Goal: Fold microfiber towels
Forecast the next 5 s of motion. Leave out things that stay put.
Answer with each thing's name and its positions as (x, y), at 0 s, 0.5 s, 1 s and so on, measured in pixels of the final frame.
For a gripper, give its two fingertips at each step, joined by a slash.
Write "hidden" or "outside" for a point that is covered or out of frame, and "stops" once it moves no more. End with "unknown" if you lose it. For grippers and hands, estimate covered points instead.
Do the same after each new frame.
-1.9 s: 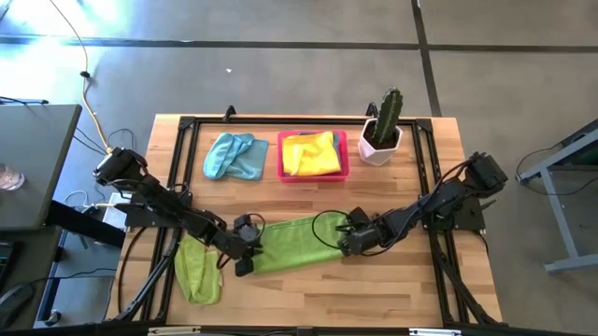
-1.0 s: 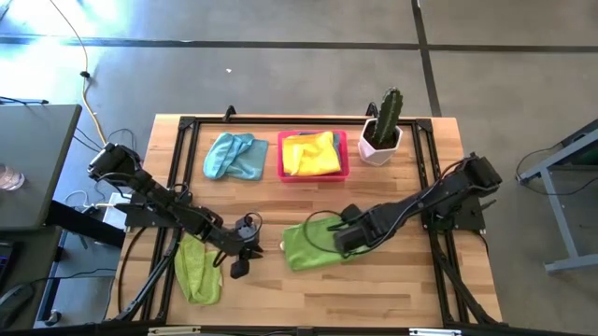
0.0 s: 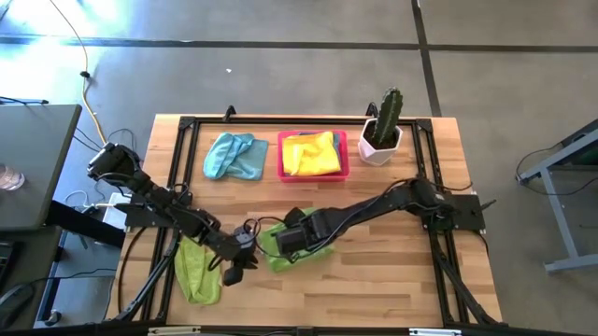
green microfiber towel: (297, 240) (292, 242) (291, 243) (291, 244) (291, 245) (291, 245) (292, 245) (292, 245) (291, 246) (289, 247) (282, 227)
robot's left gripper: (258, 264)/(257, 268) (247, 278)/(246, 282) (247, 277)/(246, 281) (250, 275)/(248, 280) (267, 249)/(268, 253) (276, 248)/(277, 252) (278, 253)/(278, 257) (277, 254)/(277, 258) (277, 254)/(277, 258) (277, 253)/(278, 258) (275, 263)/(274, 267)
robot's right gripper: (303, 235)/(303, 235) (285, 242)/(285, 242) (270, 256)/(275, 249) (297, 248)/(302, 237) (332, 230)/(337, 219) (330, 239)/(337, 231) (325, 240)/(332, 232) (316, 240)/(323, 233) (308, 241)/(316, 235) (304, 247)/(309, 242) (304, 243)/(304, 243)

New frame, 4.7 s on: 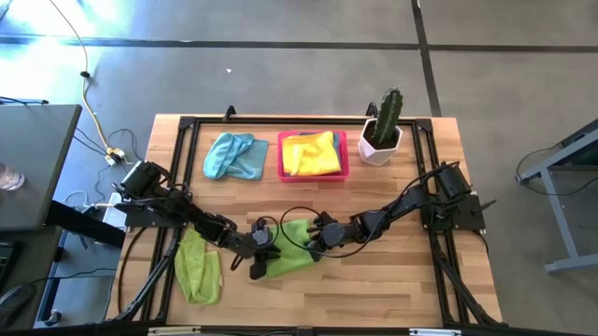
green microfiber towel: (289, 247) (278, 213) (273, 180) (290, 154) (304, 154) (310, 155) stops
lime microfiber towel: (197, 268) (197, 268) (197, 268) (197, 268) (197, 268) (197, 268) (198, 268) (206, 267) (224, 266) (233, 265) (241, 264)
robot's left gripper: (278, 254)/(278, 258) (269, 268)/(267, 272) (250, 266)/(246, 271) (244, 256)/(241, 261) (244, 255)/(241, 260) (245, 244)/(243, 249) (211, 257)/(211, 261) (202, 261)/(202, 266) (225, 257)/(225, 262) (262, 257)/(262, 262) (244, 277)/(242, 281)
robot's right gripper: (305, 246)/(307, 244) (302, 233)/(302, 233) (280, 170)/(280, 170) (306, 152)/(306, 152) (324, 149)/(324, 149) (321, 154)/(331, 148) (310, 195)/(318, 186) (294, 227)/(299, 215) (290, 239)/(295, 225) stops

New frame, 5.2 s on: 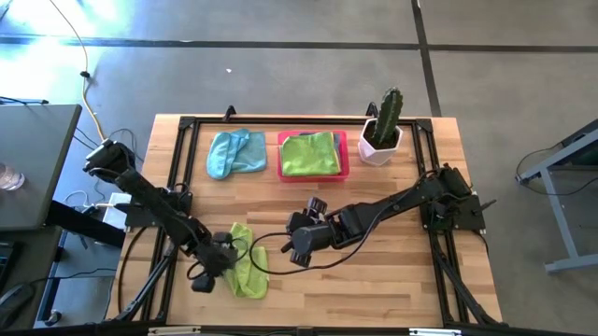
lime microfiber towel: (245, 263) (259, 264) (275, 257) (289, 246) (292, 245) (295, 243) (296, 243) (296, 243) (296, 242) (298, 244) (300, 247)
robot's left gripper: (226, 273)/(224, 278) (236, 262)/(235, 267) (267, 258)/(265, 263) (287, 242)/(286, 247) (281, 260)/(280, 264) (270, 278)/(267, 283) (270, 278)/(267, 283) (270, 278)/(267, 283) (270, 278)/(268, 283) (292, 275)/(288, 281) (302, 258)/(300, 264)
robot's right gripper: (289, 237)/(294, 224) (286, 238)/(291, 224) (288, 247)/(293, 233) (296, 260)/(302, 247) (300, 281)/(304, 268) (310, 288)/(309, 273) (308, 278)/(308, 265) (309, 283)/(309, 272) (310, 271)/(310, 270) (306, 273)/(306, 273) (304, 266)/(304, 266)

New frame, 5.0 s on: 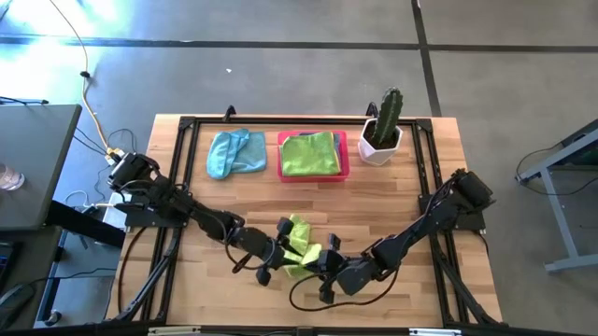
lime microfiber towel: (300, 247) (301, 248) (302, 248) (306, 244) (310, 242) (315, 242) (314, 222) (309, 199) (307, 228) (301, 253) (300, 254)
robot's left gripper: (302, 258)/(300, 264) (297, 252)/(295, 256) (296, 248)/(295, 250) (300, 243)/(300, 243) (299, 235)/(299, 235) (297, 220)/(297, 220) (296, 195)/(296, 195) (291, 173)/(291, 173) (285, 261)/(285, 261) (278, 287)/(277, 288) (276, 290)/(271, 299)
robot's right gripper: (304, 266)/(304, 266) (304, 258)/(304, 258) (305, 260)/(305, 260) (324, 254)/(324, 254) (325, 250)/(325, 250) (333, 241)/(333, 241) (336, 210)/(336, 210) (334, 189)/(334, 189) (331, 252)/(331, 252) (328, 278)/(329, 271) (323, 276)/(325, 265)

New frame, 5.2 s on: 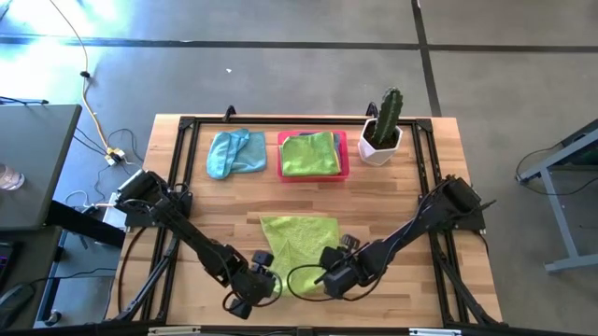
lime microfiber towel: (300, 254) (300, 254) (299, 255) (299, 255) (299, 255) (299, 252) (299, 251) (299, 253) (290, 264) stops
robot's left gripper: (267, 287)/(263, 297) (271, 280)/(267, 289) (267, 277)/(262, 287) (264, 282)/(259, 291) (275, 282)/(272, 292) (274, 282)/(271, 291) (276, 280)/(272, 287) (271, 286)/(271, 286) (256, 321)/(256, 322) (256, 277)/(256, 277) (252, 260)/(252, 260)
robot's right gripper: (328, 270)/(331, 260) (323, 267)/(326, 258) (319, 270)/(321, 264) (319, 269)/(319, 269) (320, 264)/(320, 264) (324, 256)/(324, 256) (324, 259)/(324, 259) (327, 268)/(327, 268) (326, 275)/(326, 275) (321, 255)/(321, 255) (318, 234)/(318, 234)

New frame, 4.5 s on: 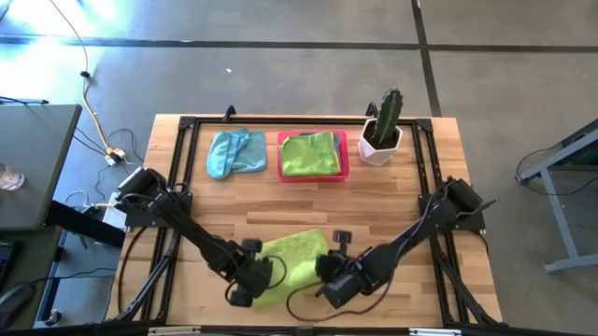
lime microfiber towel: (287, 267) (286, 264) (285, 261) (286, 259) (289, 254) (290, 252) (291, 251) (291, 251) (291, 251) (291, 251) (307, 250)
robot's left gripper: (257, 279)/(257, 279) (252, 262)/(252, 262) (249, 252)/(249, 252) (251, 247)/(251, 247) (255, 239)/(255, 239) (258, 231)/(257, 236) (251, 250)/(248, 258) (252, 250)/(250, 258) (251, 251)/(250, 259) (254, 254)/(254, 262) (256, 249)/(255, 257)
robot's right gripper: (322, 258)/(322, 258) (318, 234)/(318, 234) (314, 228)/(314, 228) (316, 230)/(316, 230) (320, 230)/(321, 230) (320, 239)/(323, 229) (330, 249)/(336, 240) (331, 251)/(337, 242) (325, 252)/(332, 246) (322, 252)/(328, 246) (329, 247)/(329, 246)

